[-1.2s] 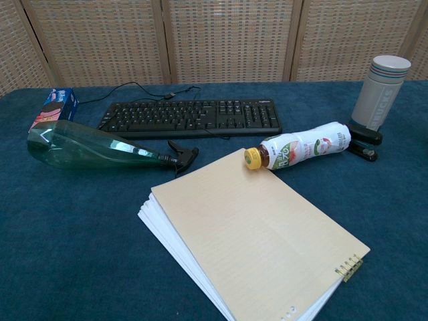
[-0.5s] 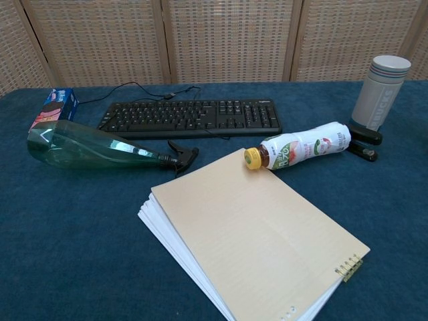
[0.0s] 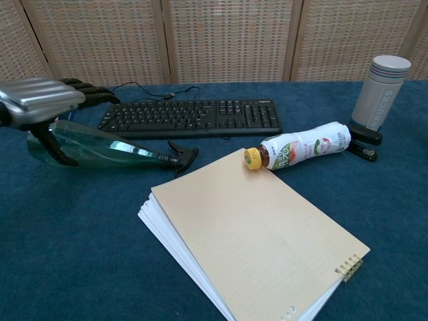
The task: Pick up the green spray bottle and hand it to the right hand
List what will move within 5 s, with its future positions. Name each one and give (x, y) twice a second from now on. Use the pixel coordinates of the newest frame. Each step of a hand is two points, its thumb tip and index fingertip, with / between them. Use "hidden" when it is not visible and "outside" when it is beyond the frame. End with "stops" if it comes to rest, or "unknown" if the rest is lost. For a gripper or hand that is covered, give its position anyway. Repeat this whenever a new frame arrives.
green spray bottle: (100, 148) (100, 148) (100, 152) (99, 129) (138, 81) (190, 48) (231, 46) (245, 49) (247, 50) (251, 50) (253, 50)
left robot hand: (76, 164)/(119, 102) (114, 172)/(153, 118) (112, 172)/(132, 136) (119, 140)/(124, 102) (161, 57)/(159, 44) (213, 0)/(203, 8) (253, 0)/(237, 5) (267, 0)/(254, 0) (270, 0)/(259, 0) stops
right robot hand: outside outside outside outside outside outside (369, 95)/(342, 62) (311, 103)/(298, 72) (265, 96)/(270, 71) (238, 94)/(241, 78) (240, 94)/(232, 84)

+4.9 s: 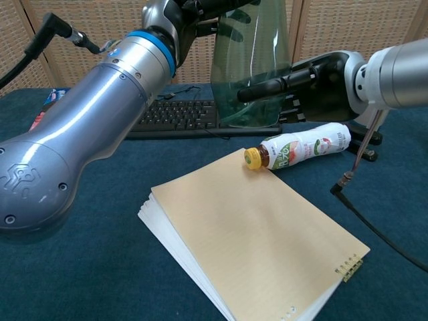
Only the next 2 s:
green spray bottle: (252, 51) (257, 46) (276, 40) (286, 43) (259, 70)
left robot hand: (269, 0)/(259, 3) (279, 0)/(257, 0) (220, 0)/(199, 0) outside outside
right robot hand: (239, 96)/(231, 85) (244, 86)/(239, 79) (261, 79)/(256, 72) (275, 88)/(268, 72) (262, 135)/(260, 105)

